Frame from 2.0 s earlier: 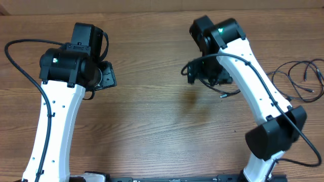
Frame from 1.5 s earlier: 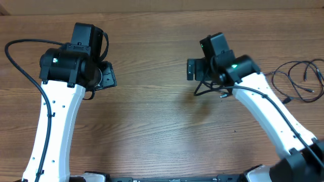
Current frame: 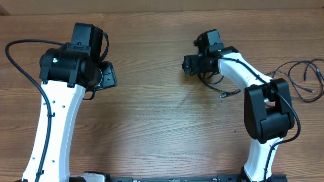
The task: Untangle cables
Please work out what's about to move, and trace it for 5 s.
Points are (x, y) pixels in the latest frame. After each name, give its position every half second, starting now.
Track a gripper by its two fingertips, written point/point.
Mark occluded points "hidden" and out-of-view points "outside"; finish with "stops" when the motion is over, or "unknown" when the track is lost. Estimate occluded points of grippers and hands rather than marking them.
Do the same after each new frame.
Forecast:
black cable with silver plugs: (218, 83) (218, 83) (215, 84) (217, 65) (283, 43) (293, 80) stops
robot's left gripper: (90, 85)/(110, 80) (91, 86)/(111, 80) (91, 86)/(111, 80) (91, 85)/(111, 80) (92, 84)/(111, 79) (92, 84)/(111, 78) (92, 71)/(115, 66) (82, 96)/(113, 91) (81, 117)/(112, 111) (72, 120)/(103, 111) (73, 123)/(103, 114)
robot's right gripper: (184, 66)/(203, 66) (185, 68)/(203, 70) (192, 76)/(192, 76) (221, 36)/(221, 36) outside outside (294, 22)/(318, 36) (225, 50)/(254, 50) (231, 70)/(261, 72) (236, 99)/(266, 100) (235, 106)/(264, 107)

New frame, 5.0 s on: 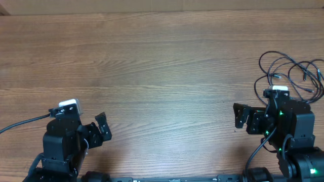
robot's left gripper: (73, 123)/(103, 114) (73, 125)/(103, 116) (73, 125)/(103, 116) (73, 125)/(103, 116) (73, 125)/(103, 116) (73, 125)/(103, 116) (73, 125)/(103, 116) (68, 125)/(96, 113) (80, 112)/(104, 105) (79, 104)/(105, 100) (86, 107)/(113, 106)
robot's right gripper: (235, 106)/(264, 107) (239, 96)/(269, 96) (243, 89)/(275, 85) (236, 98)/(265, 94) (228, 103)/(254, 100) stops

